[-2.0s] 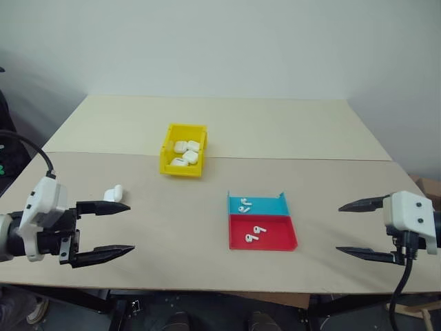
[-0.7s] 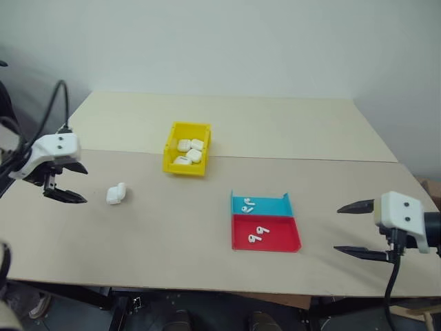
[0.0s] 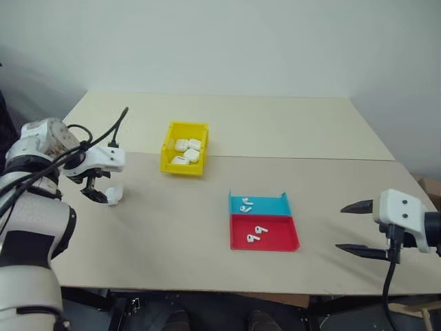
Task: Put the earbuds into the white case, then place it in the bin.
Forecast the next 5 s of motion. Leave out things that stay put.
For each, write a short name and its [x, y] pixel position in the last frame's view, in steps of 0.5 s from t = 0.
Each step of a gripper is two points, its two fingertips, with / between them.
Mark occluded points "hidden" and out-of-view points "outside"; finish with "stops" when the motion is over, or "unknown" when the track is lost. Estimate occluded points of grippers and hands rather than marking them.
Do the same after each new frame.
white earbud charging case: [114, 194] [114, 194] [114, 194] [113, 196] [131, 205] stops
left gripper: [111, 177]/[108, 203] [113, 185]/[110, 210] [116, 188]/[113, 213] [113, 190]/[110, 215] [111, 198]/[110, 209] [124, 180]/[123, 188] [158, 208]/[156, 212] [156, 212]/[154, 215] [122, 228]/[121, 232] [100, 198]/[99, 201] [130, 197]/[128, 201]
right gripper: [340, 211]/[335, 245] [343, 209]/[335, 241] [345, 208]/[335, 240] [345, 209]/[334, 240] [347, 209]/[336, 241] [347, 210]/[336, 241] [345, 208]/[333, 238] stops

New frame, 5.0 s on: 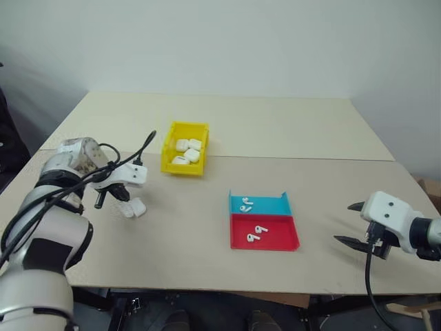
white earbud charging case: [132, 207] [131, 211] [130, 215] [112, 233] [112, 232] [115, 232] [121, 231] [130, 230] stops
left gripper: [130, 197]/[128, 201] [140, 202]/[138, 207] [150, 208]/[148, 212] [140, 229]/[138, 232] [123, 254]/[121, 257] [99, 253]/[97, 257] [105, 239]/[103, 242] [125, 220]/[123, 223] [110, 217]/[109, 220] [113, 219]/[123, 248] [116, 223]/[130, 246]
right gripper: [347, 208]/[333, 236] [352, 212]/[337, 240] [357, 217]/[340, 244] [354, 214]/[338, 241] [350, 216]/[336, 243] [347, 214]/[335, 240] [348, 217]/[334, 244] [348, 223]/[335, 250] [355, 225]/[341, 253] [346, 219]/[335, 247] [346, 224]/[336, 252]

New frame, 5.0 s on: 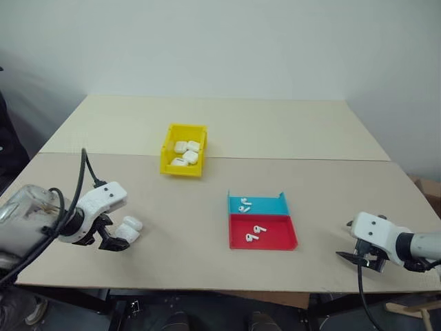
white earbud charging case: [130, 230] [130, 230] [131, 228] [132, 228] [148, 228] [172, 229] [192, 229] [189, 229] [187, 229] stops
left gripper: [116, 223]/[130, 246] [124, 220]/[140, 239] [126, 219]/[142, 241] [127, 220]/[139, 240] [144, 219]/[155, 242] [171, 218]/[178, 247] [194, 217]/[198, 250] [192, 216]/[197, 249] stops
right gripper: [346, 224]/[336, 252] [347, 232]/[334, 259] [348, 232]/[335, 259] [349, 232]/[336, 259] [328, 228]/[318, 255] [293, 225]/[288, 250] [259, 224]/[258, 248] [255, 228]/[254, 246] [251, 230]/[250, 245] [250, 232]/[249, 243] [249, 234]/[249, 242]

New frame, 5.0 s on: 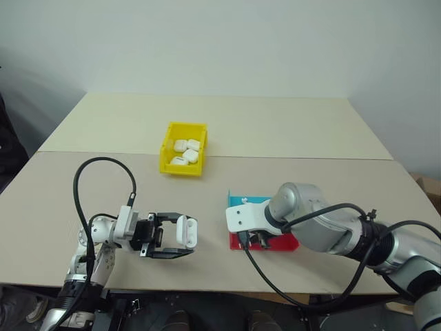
white earbud charging case: [187, 232] [187, 232] [187, 233] [194, 226] [208, 212] [228, 208] [228, 209] [228, 211] [221, 218] [191, 243] [191, 254]
white earbud: [252, 238] hidden hidden [259, 192] [256, 158] [243, 175] [235, 187] [234, 195] [228, 208] [197, 234] [197, 245]
left gripper: [189, 218]/[194, 251] [189, 219]/[194, 251] [190, 219]/[194, 252] [203, 211]/[204, 248] [218, 198]/[219, 237] [236, 192]/[240, 234] [236, 191]/[240, 234] [235, 193]/[239, 237] [228, 200]/[231, 243] [197, 226]/[197, 266] [199, 239]/[197, 277]
right gripper: [249, 234]/[249, 242] [249, 235]/[249, 241] [249, 235]/[249, 241] [259, 187]/[254, 197] [253, 152]/[248, 164] [240, 165]/[236, 182] [231, 179]/[227, 195] [232, 180]/[228, 203] [242, 163]/[233, 210] [260, 159]/[254, 197] [257, 179]/[253, 204]

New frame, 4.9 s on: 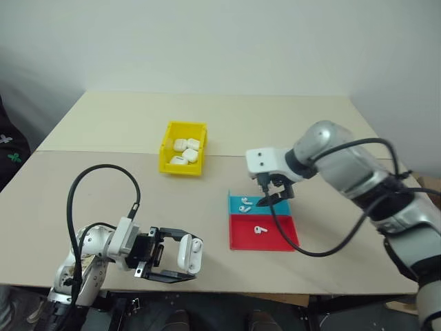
white earbud charging case: [190, 254] [194, 254] [197, 255] [198, 256] [198, 256] [198, 256] [198, 256] [221, 217] [247, 183] [251, 187] [252, 188]
white earbud: [196, 246] [200, 245] [202, 246] [203, 247] [203, 247] [203, 247] [203, 247] [225, 208] [251, 173] [255, 177] [256, 179]
white earbud: [246, 201] [246, 201] [246, 201] [246, 201] hidden hidden hidden hidden [294, 128] [289, 157] [271, 170]
left gripper: [198, 239]/[196, 277] [202, 239]/[201, 276] [204, 239]/[203, 277] [205, 239]/[204, 277] [205, 239]/[204, 277] [205, 239]/[204, 277] [205, 239]/[204, 277] [226, 201]/[231, 239] [249, 168]/[260, 207] [252, 172]/[262, 212] [253, 174]/[263, 214]
right gripper: [259, 178]/[256, 205] [248, 182]/[245, 201] [246, 188]/[243, 202] [245, 194]/[243, 205] [244, 197]/[243, 204] [243, 197]/[242, 203] [243, 197]/[242, 203] [268, 156]/[265, 164] [294, 121]/[288, 131] [290, 148]/[284, 160] [273, 162]/[267, 174]

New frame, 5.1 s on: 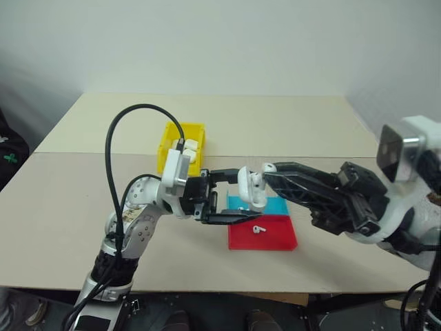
white earbud charging case: [252, 188] [253, 188] [253, 188] [250, 191] [263, 192] [273, 189] [263, 170] [232, 134] [197, 137] [195, 147] [193, 150]
white earbud: [256, 179] [257, 178] [258, 177] [255, 181] [266, 185] [277, 183] hidden hidden hidden hidden hidden
white earbud: [267, 171] [262, 180] [258, 188] [257, 197] [267, 199] [278, 197] hidden hidden hidden hidden hidden
left gripper: [254, 174]/[263, 214] [254, 173]/[264, 213] [254, 172]/[265, 212] [252, 175]/[260, 215] [264, 179]/[267, 214] [273, 175]/[278, 211] [260, 159]/[270, 189] [225, 128]/[242, 147] [188, 131]/[205, 141] [175, 139]/[202, 147] [146, 178]/[164, 204]
right gripper: [269, 164]/[263, 175] [264, 172]/[257, 184] [260, 179]/[254, 192] [270, 179]/[263, 200] [256, 157]/[255, 160] [242, 172]/[240, 175] [272, 118]/[271, 122] [291, 107]/[290, 110] [290, 125]/[290, 128] [295, 142]/[295, 146] [335, 195]/[334, 198]

